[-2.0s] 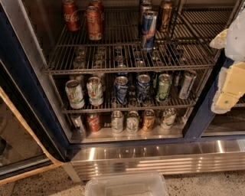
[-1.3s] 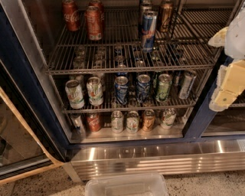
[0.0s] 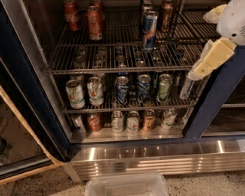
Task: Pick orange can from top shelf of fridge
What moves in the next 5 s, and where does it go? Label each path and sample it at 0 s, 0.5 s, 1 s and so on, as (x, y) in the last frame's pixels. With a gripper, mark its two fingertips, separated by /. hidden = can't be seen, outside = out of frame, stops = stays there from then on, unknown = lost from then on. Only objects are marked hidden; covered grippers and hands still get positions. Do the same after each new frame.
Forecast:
robot gripper: (191, 77)/(204, 18) (188, 74)/(203, 16) (183, 69)/(202, 10) (176, 61)/(198, 7) (169, 54)/(195, 3) (161, 49)/(191, 2) (151, 51)/(188, 4) (151, 46)/(193, 2) (149, 43)/(192, 1) (147, 40)/(191, 1) (151, 36)/(196, 2)

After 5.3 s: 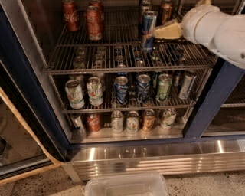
robot gripper: (154, 33)/(199, 3) (158, 29)/(201, 2) (165, 18)/(190, 3) (174, 13)/(183, 7) (178, 10)/(181, 8) (181, 10)/(184, 7) (181, 11)/(184, 9) (171, 11)/(175, 8) (166, 10)/(171, 7) (164, 9)/(169, 7) (158, 10)/(166, 6)

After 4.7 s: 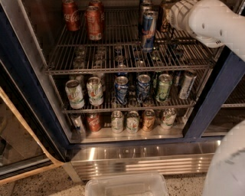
robot gripper: (163, 9)/(168, 7) (156, 11)/(165, 5) (153, 11)/(164, 5) (163, 10)/(169, 7) (167, 10)/(171, 7) (160, 10)/(177, 6) (155, 11)/(179, 5) (157, 11)/(179, 5) (158, 12)/(177, 7) (159, 13)/(174, 9) (159, 13)/(173, 9)

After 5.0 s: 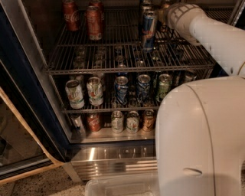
orange can: (166, 16) (166, 16) (167, 16) (172, 15) (172, 16) (180, 23) (183, 26) (185, 29) (184, 29) (183, 26) (181, 23)
robot gripper: (159, 13)/(173, 9) (159, 13)/(174, 9) (158, 13)/(175, 9) (162, 9)/(179, 6) (162, 10)/(180, 7) (169, 19)/(189, 14) (172, 21)/(192, 16) (173, 26)/(194, 20) (171, 26)/(193, 18) (169, 24)/(192, 14) (166, 21)/(190, 10)

